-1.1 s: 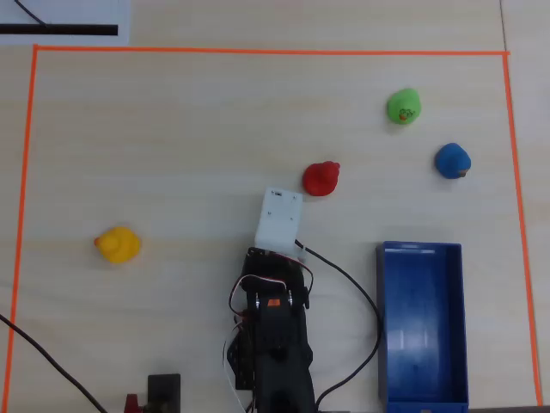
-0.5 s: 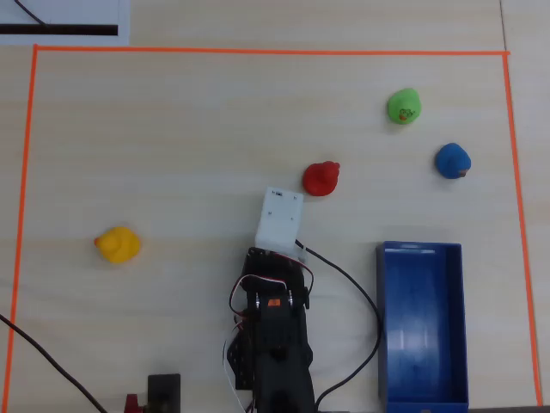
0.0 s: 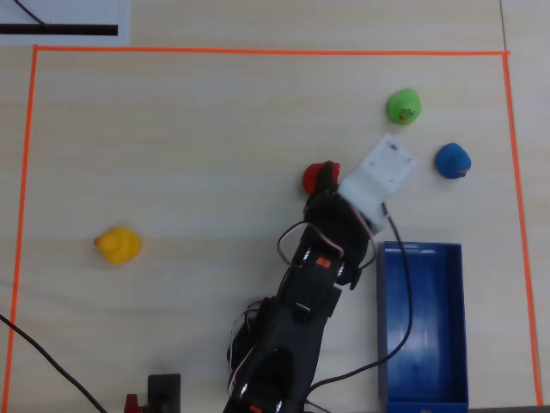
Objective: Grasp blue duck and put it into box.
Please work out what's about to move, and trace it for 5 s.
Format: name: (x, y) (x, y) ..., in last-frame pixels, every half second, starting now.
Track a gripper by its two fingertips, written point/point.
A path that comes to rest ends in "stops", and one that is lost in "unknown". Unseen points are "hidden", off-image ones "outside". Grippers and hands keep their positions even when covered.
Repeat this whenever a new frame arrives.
blue duck: (452, 161) (452, 161) (452, 161) (452, 161) (452, 161) (461, 158) (508, 210) (484, 311) (464, 318) hidden hidden
gripper: (361, 180)/(343, 161) (528, 165)/(510, 119) (522, 173)/(505, 131) (486, 176)/(465, 139) (465, 177)/(444, 143) (470, 172)/(466, 165) (513, 224)/(512, 217) (486, 325)/(485, 318) (466, 333)/(465, 325) (429, 334)/(428, 328) (431, 334)/(425, 292)

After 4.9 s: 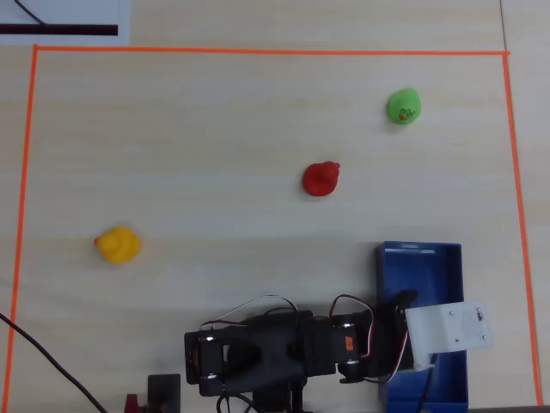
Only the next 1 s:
gripper: (425, 335)/(419, 301) (420, 235)/(419, 233) (262, 212)/(262, 212)

